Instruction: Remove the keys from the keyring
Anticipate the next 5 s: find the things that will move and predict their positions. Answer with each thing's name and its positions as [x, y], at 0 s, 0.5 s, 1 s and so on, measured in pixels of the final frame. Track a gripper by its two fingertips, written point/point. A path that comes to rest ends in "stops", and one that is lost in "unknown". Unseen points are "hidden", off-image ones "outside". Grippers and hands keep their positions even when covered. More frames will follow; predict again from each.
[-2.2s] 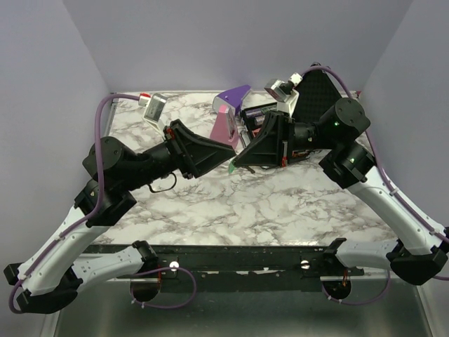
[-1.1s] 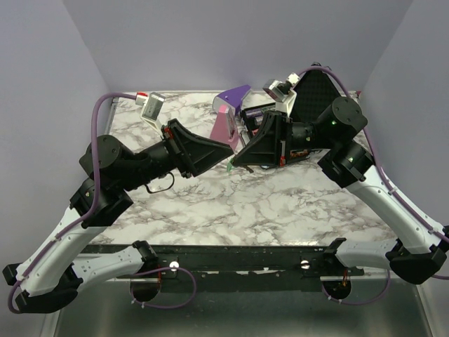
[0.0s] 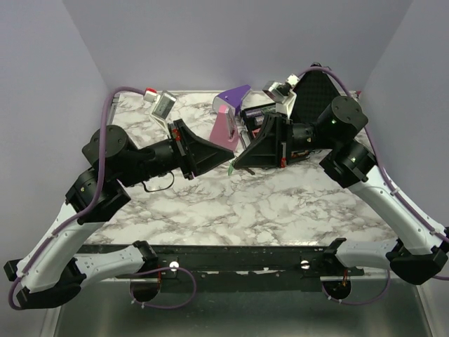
green key tag: [232, 168] [233, 180] [234, 185] [237, 192] [238, 195] [236, 195] [234, 190] [231, 179] [230, 170] [231, 167] [232, 164]
small metal key: [245, 168] [247, 177] [249, 183] [252, 188] [253, 191] [252, 190] [249, 186] [245, 177] [244, 169] [245, 166] [246, 164]
robot's left gripper: [233, 152]/[233, 152] [234, 165]/[234, 165] [238, 173]/[238, 173] [240, 178]/[240, 178] [242, 183]/[242, 183] [241, 182]/[241, 182] [222, 162]/[232, 176] [202, 151]/[213, 164] [209, 144]/[219, 151] [214, 137]/[222, 142] [234, 146]/[239, 150]
robot's right gripper: [235, 163]/[235, 163] [236, 172]/[236, 172] [239, 179]/[239, 179] [241, 185]/[241, 185] [242, 189]/[242, 189] [242, 189]/[242, 189] [239, 186]/[239, 186] [235, 175]/[235, 175] [234, 163]/[234, 163] [235, 159]/[235, 159] [236, 157]/[236, 157]

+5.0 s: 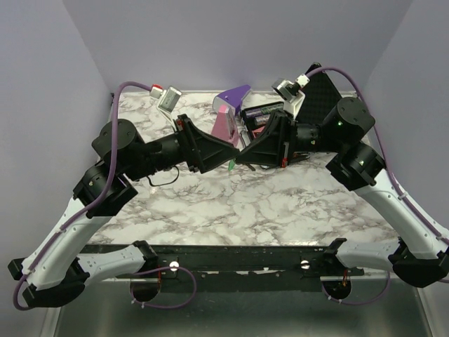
green key tag: [232, 164] [232, 165] [232, 164] [232, 164] [231, 165] [230, 172] [232, 179] [232, 183] [228, 181] [227, 173] [228, 161]
small metal key: [246, 164] [246, 164] [246, 164] [246, 164] [245, 165] [244, 172] [244, 179] [244, 183] [241, 181] [239, 174] [241, 165]
robot's left gripper: [234, 146]/[239, 150] [236, 148]/[238, 151] [233, 150]/[235, 151] [234, 151]/[234, 151] [232, 151]/[232, 151] [232, 160]/[232, 160] [235, 166]/[235, 166] [240, 170]/[240, 170] [227, 154]/[235, 166] [194, 145]/[206, 160] [199, 148]/[202, 156]
robot's right gripper: [236, 157]/[236, 157] [236, 157]/[236, 157] [236, 157]/[236, 157] [236, 156]/[236, 156] [235, 160]/[235, 160] [233, 169]/[233, 169] [234, 176]/[234, 176] [233, 182]/[233, 182] [232, 181]/[232, 181] [229, 170]/[229, 170] [230, 157]/[230, 157]

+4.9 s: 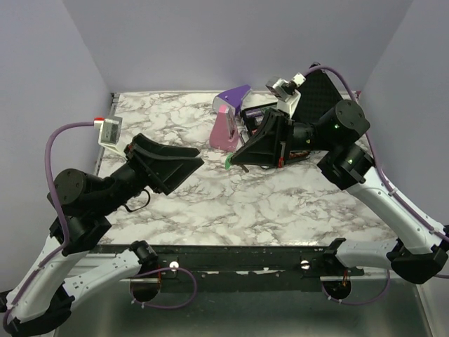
green key tag: [228, 161] [229, 159] [229, 158] [228, 158] [227, 163] [223, 176] [218, 193] [216, 207] [216, 198] [216, 191] [218, 191]
small metal key: [241, 165] [241, 163] [241, 162] [241, 162] [239, 166] [235, 178] [230, 194] [230, 206] [227, 202] [226, 197] [227, 196]
robot's left gripper: [199, 149]/[203, 157] [208, 141]/[210, 146] [224, 137]/[225, 140] [230, 143]/[230, 143] [230, 146]/[230, 146] [226, 164]/[226, 164] [224, 181]/[224, 181] [225, 193]/[225, 193] [221, 187]/[221, 187] [218, 182]/[218, 182] [221, 182]/[221, 182]
robot's right gripper: [231, 158]/[231, 158] [231, 154]/[231, 154] [231, 154]/[231, 154] [231, 154]/[231, 154] [231, 155]/[231, 155] [227, 171]/[227, 171] [221, 193]/[221, 193] [220, 205]/[220, 205] [218, 198]/[218, 198] [218, 191]/[218, 191] [218, 189]/[218, 189]

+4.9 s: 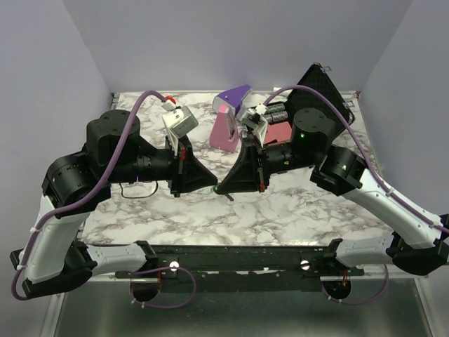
green key tag: [215, 189] [223, 194] [222, 194] [221, 233] stops
small metal key: [225, 194] [232, 200] [234, 202] [233, 197] [233, 185] [237, 185] [247, 193] [252, 202] [249, 204] [220, 195] [203, 192]
robot's left gripper: [218, 181]/[218, 181] [231, 188]/[231, 188] [235, 188]/[235, 188] [234, 165]/[241, 173] [202, 155]/[223, 167] [169, 167]/[196, 173] [157, 183]/[184, 187] [152, 188]/[178, 190] [143, 193]/[168, 192] stops
robot's right gripper: [217, 187]/[217, 187] [224, 196]/[224, 196] [226, 199]/[226, 199] [226, 194]/[226, 194] [227, 177]/[227, 177] [232, 178]/[232, 178] [249, 188]/[249, 188] [249, 197]/[249, 197] [247, 200]/[247, 200] [218, 192]/[218, 192] [202, 191]/[202, 191]

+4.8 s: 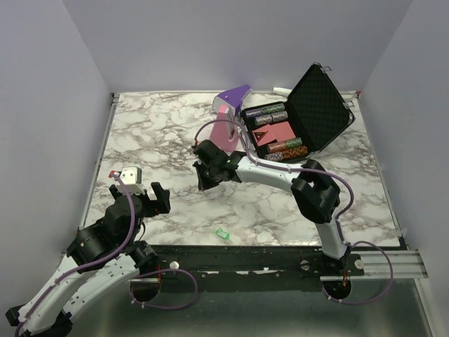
robot's right gripper: [200, 188]/[200, 188] [203, 193]/[204, 192] [203, 194]/[207, 193] [206, 189]/[220, 183] [229, 197]/[250, 188] [251, 198]/[272, 192] [270, 186]/[294, 183] [279, 172]/[303, 168] [292, 159]/[314, 158] [299, 154]/[320, 155] [301, 155]/[322, 156]

